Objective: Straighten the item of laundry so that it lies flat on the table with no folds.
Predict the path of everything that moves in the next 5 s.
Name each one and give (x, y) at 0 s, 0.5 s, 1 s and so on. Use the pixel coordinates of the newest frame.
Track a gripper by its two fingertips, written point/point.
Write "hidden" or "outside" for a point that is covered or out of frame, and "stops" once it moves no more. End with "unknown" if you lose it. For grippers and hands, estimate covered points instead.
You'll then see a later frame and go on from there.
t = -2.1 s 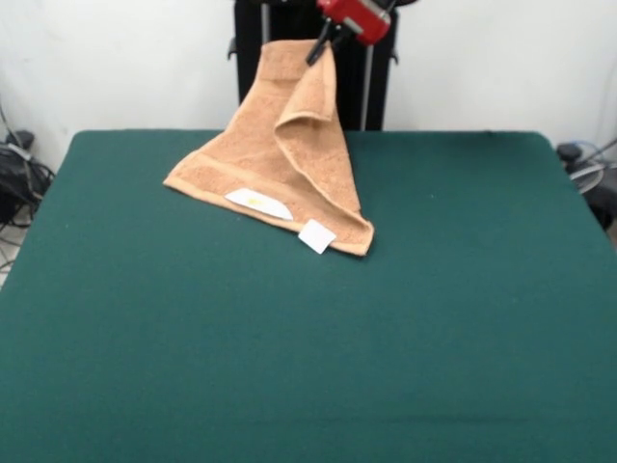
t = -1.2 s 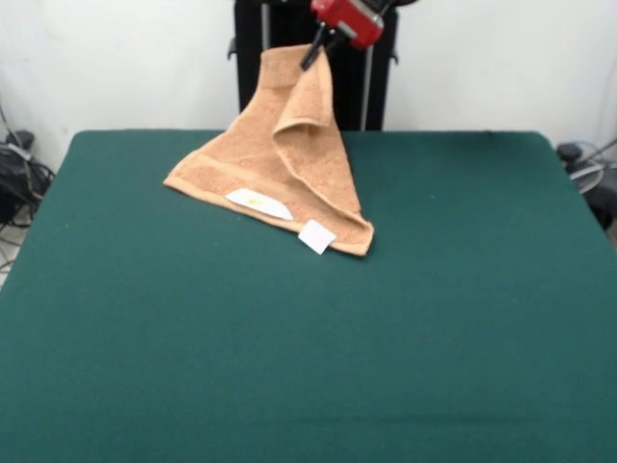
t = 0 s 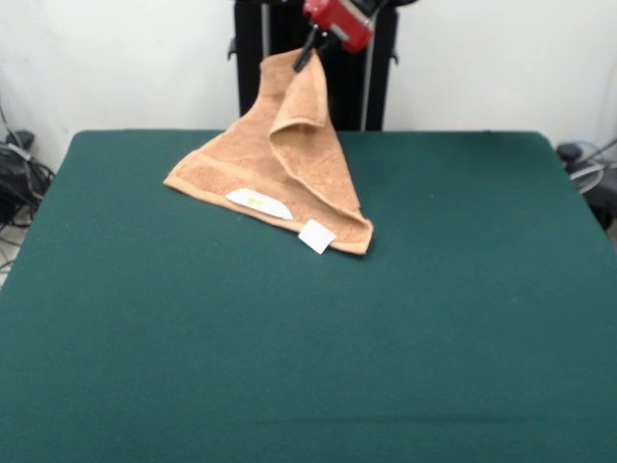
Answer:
gripper: (301, 76)/(301, 76) (294, 76)/(294, 76) (288, 76)/(288, 76) (285, 74)/(285, 74) (284, 75)/(284, 75) (285, 78)/(285, 78) (284, 83)/(284, 83) (293, 92)/(293, 92) (297, 99)/(297, 99) (307, 104)/(307, 104) (314, 109)/(314, 109)

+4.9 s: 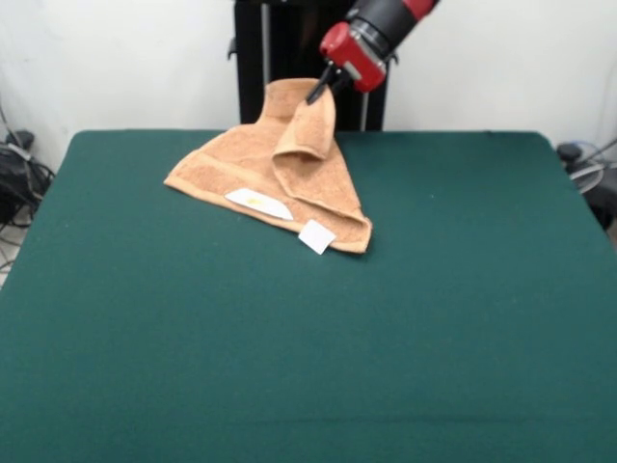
peach towel: (284, 168) (285, 167) (286, 166) (287, 165) (289, 164) (293, 169) (295, 180) (296, 189) stops
gripper: (313, 109)/(313, 109) (321, 113)/(321, 113) (326, 118)/(326, 118) (335, 122)/(335, 122) (345, 128)/(345, 128) (366, 143)/(366, 143) (389, 166)/(389, 166) (399, 181)/(399, 181) (397, 190)/(397, 190) stops

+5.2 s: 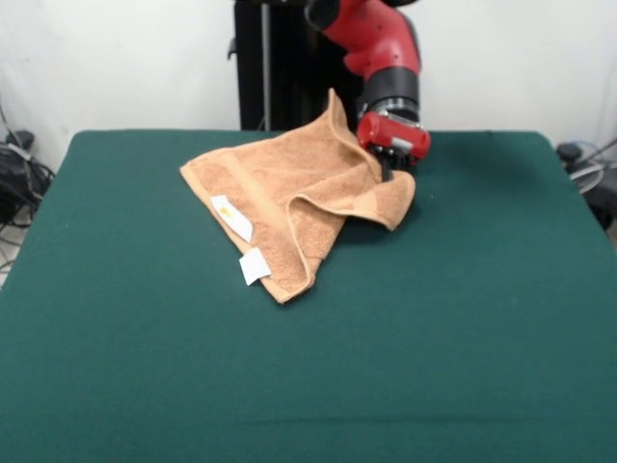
peach towel: (294, 192) (295, 192) (294, 192) (293, 192) (293, 191) (295, 192) (299, 193) (304, 195) (315, 198) (325, 201) (329, 201)
gripper: (396, 194)/(396, 194) (398, 193)/(398, 193) (396, 193)/(396, 193) (393, 193)/(393, 193) (393, 190)/(393, 190) (400, 193)/(400, 193) (408, 192)/(408, 192) (418, 193)/(418, 193) (428, 191)/(428, 191) (436, 191)/(436, 191) (440, 189)/(440, 189)

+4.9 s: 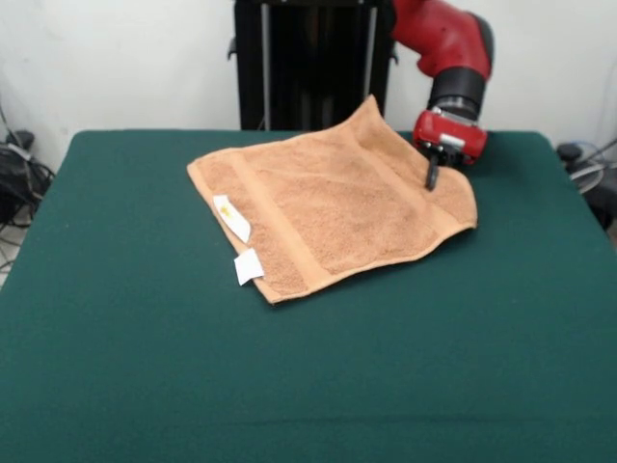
peach towel: (328, 201) (333, 201) (337, 201) (341, 201) (346, 200) stops
gripper: (438, 190)/(438, 190) (442, 188)/(442, 188) (444, 186)/(444, 186) (447, 184)/(447, 184) (448, 180)/(448, 180) (452, 176)/(452, 176) (461, 179)/(435, 170) (462, 179)/(436, 170) (467, 178)/(441, 170) (471, 176)/(445, 169) (474, 175)/(448, 168)

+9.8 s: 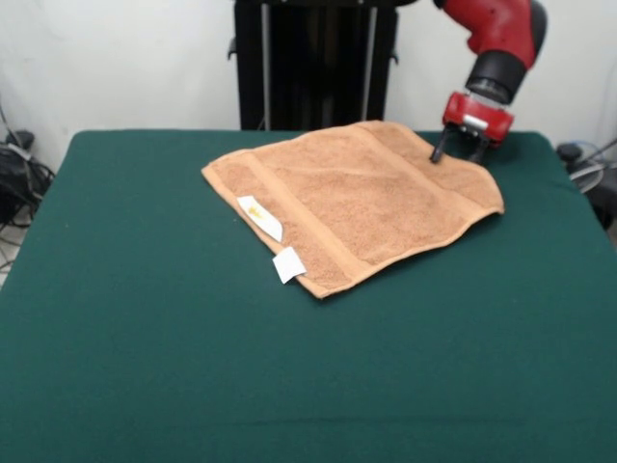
gripper: (465, 174)/(440, 163) (464, 174)/(440, 163) (464, 174)/(440, 163) (462, 174)/(438, 163) (461, 175)/(437, 163) (461, 175)/(437, 164) (462, 177)/(438, 165) (461, 178)/(437, 166) (461, 178)/(437, 166) (459, 175)/(435, 162) (448, 155)/(426, 141)

